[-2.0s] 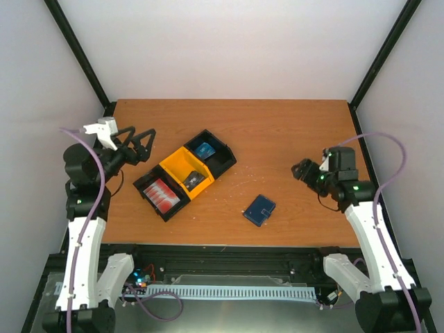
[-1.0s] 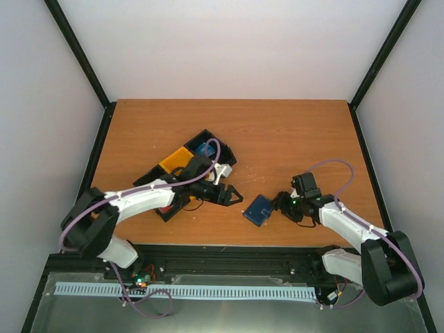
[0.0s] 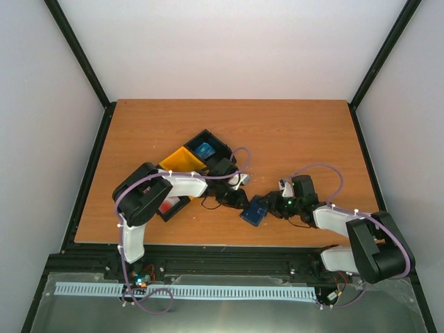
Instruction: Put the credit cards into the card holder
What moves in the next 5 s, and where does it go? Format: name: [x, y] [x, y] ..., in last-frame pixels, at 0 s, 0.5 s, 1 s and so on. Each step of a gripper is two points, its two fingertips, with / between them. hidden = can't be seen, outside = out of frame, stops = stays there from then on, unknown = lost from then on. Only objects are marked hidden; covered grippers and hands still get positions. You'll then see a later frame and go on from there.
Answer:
dark blue card holder: [255, 210] [253, 208] [252, 205] [251, 203] [246, 202] [246, 199] [245, 202] [245, 201] [244, 186] [242, 180] [240, 183]
robot's left gripper: [247, 207]/[250, 207] [237, 193]/[248, 200] [249, 191]/[258, 211] [255, 199]/[256, 201] [251, 203]/[252, 206] [243, 196]/[243, 198] [243, 199]/[243, 200] [240, 200]/[240, 205] [229, 189]/[237, 195] [231, 179]/[234, 176] [232, 179]/[232, 178]
robot's right gripper: [257, 202]/[262, 206] [263, 195]/[264, 196] [264, 198]/[265, 200] [264, 198]/[265, 199] [268, 171]/[279, 186] [265, 172]/[272, 171] [249, 196]/[251, 191] [249, 201]/[249, 200] [250, 182]/[250, 183] [249, 175]/[249, 175] [245, 176]/[250, 184]

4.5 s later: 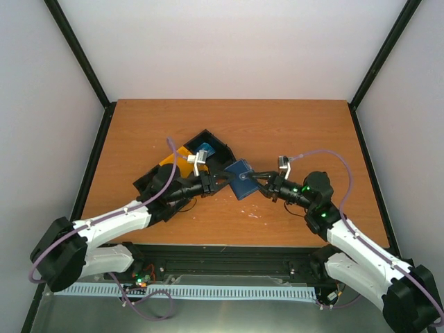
dark blue card holder: [242, 180] [239, 183] [233, 187] [232, 190] [234, 190] [234, 191] [235, 192] [243, 202] [255, 205] [257, 204] [234, 203]
robot's left gripper: [231, 178]/[234, 175] [231, 179]/[232, 178] [227, 183]/[228, 183] [226, 187]/[228, 186] [228, 185]/[230, 185] [229, 187]/[231, 187] [230, 187]/[231, 188] [221, 184]/[235, 187] [215, 189]/[234, 191] [221, 194]/[233, 195] [217, 203]/[224, 203]
robot's right gripper: [249, 175]/[249, 176] [245, 176]/[251, 184] [230, 189]/[247, 190] [239, 187]/[248, 188] [249, 192]/[259, 192] [244, 188]/[254, 188] [245, 189]/[250, 189] [248, 192]/[249, 192] [254, 201]/[254, 201] [257, 196]/[257, 196] [239, 191]/[239, 191]

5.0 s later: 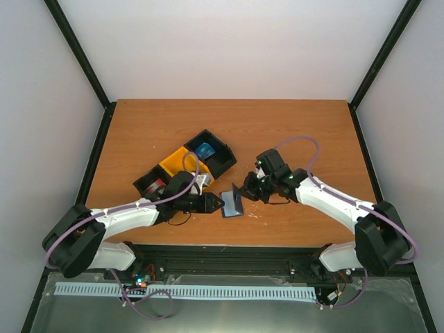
dark blue card holder: [232, 203] [234, 199] [240, 199] [246, 197] [247, 196] [247, 196] stops
robot's left gripper: [218, 203]/[224, 203] [227, 207]/[229, 207] [230, 204]/[232, 204] [231, 202]/[233, 202] [233, 201]/[236, 201] [234, 201]/[236, 201] [233, 200]/[236, 200] [236, 198]/[241, 199] [246, 196]/[251, 197] [255, 197]/[259, 198] [258, 205]/[260, 206]
robot's right gripper: [239, 192]/[239, 192] [246, 194]/[246, 194] [259, 199]/[259, 199] [271, 197]/[272, 197] [269, 180]/[278, 181] [248, 181]/[250, 181] [251, 194]/[258, 194] [254, 196]/[260, 196] [255, 196]/[260, 197] [264, 192]/[267, 193] [264, 192]/[264, 192]

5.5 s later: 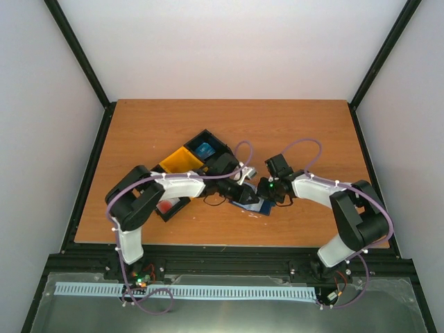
robot's left gripper: [255, 200]/[258, 201] [240, 190]/[247, 192] [237, 195]/[241, 196] [231, 186]/[238, 186] [201, 170]/[215, 169] [190, 169]/[199, 170] [190, 171]/[201, 174] [189, 174]/[200, 177] stops
robot's right gripper: [260, 194]/[261, 195] [260, 193]/[261, 193] [258, 191]/[259, 191] [247, 188]/[250, 188] [244, 194]/[248, 195] [244, 197]/[248, 197] stops

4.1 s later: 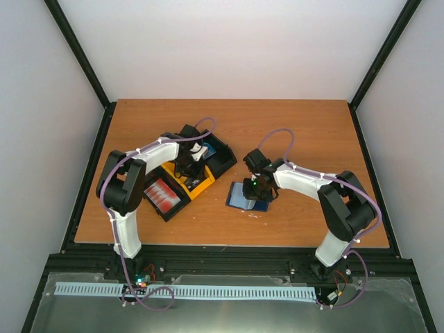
black and yellow three-bin card tray: [185, 175] [186, 175] [186, 175] [188, 177] [190, 179] [192, 181] [193, 182] stops
black credit card: [194, 180] [194, 180] [194, 180] [197, 182] [198, 184] [199, 186] [200, 187] [200, 187] [200, 187] [198, 179] [192, 163]
robot's left gripper: [195, 177]/[203, 179] [190, 175]/[200, 178] [192, 177]/[200, 179] [195, 177]/[201, 178] [199, 179]/[204, 180] [201, 184]/[205, 184] [202, 186]/[207, 186] [204, 189]/[208, 190] [203, 186]/[204, 186] [199, 179]/[200, 179] [193, 159]/[194, 160]
robot's right gripper: [247, 197]/[251, 198] [247, 197]/[251, 198] [247, 197]/[251, 198] [247, 198]/[251, 198] [247, 198]/[251, 198] [247, 198]/[251, 199] [246, 198]/[250, 199] [246, 198]/[250, 199] [245, 198]/[250, 198] [236, 182]/[248, 183] [213, 170]/[226, 171]

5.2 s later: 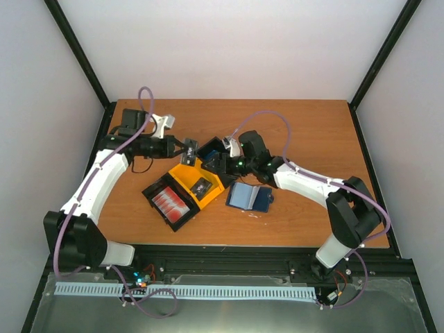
black credit card: [189, 153] [195, 153] [197, 152] [198, 152] [197, 152] [196, 154] [196, 154] [195, 153] [195, 150] [198, 149] [199, 150]
black VIP credit card: hidden hidden hidden hidden hidden hidden hidden hidden hidden [196, 149] [207, 160]
robot's left gripper: [186, 149]/[187, 149] [190, 149]/[191, 149] [186, 150]/[187, 149] [187, 155]/[187, 154] [187, 157]/[186, 156] [187, 159]/[187, 158] [187, 160]/[188, 159] [188, 160]/[189, 159] [189, 157]/[189, 157] stops
robot's right gripper: [201, 166]/[213, 169] [192, 155]/[195, 156] [197, 153]/[197, 153] [198, 154]/[198, 154] [197, 155]/[196, 155] [195, 157]/[195, 157] [194, 157]/[194, 157] [193, 155]/[193, 155] [193, 152]/[193, 152] [197, 150]/[198, 151] [202, 146]/[203, 146]

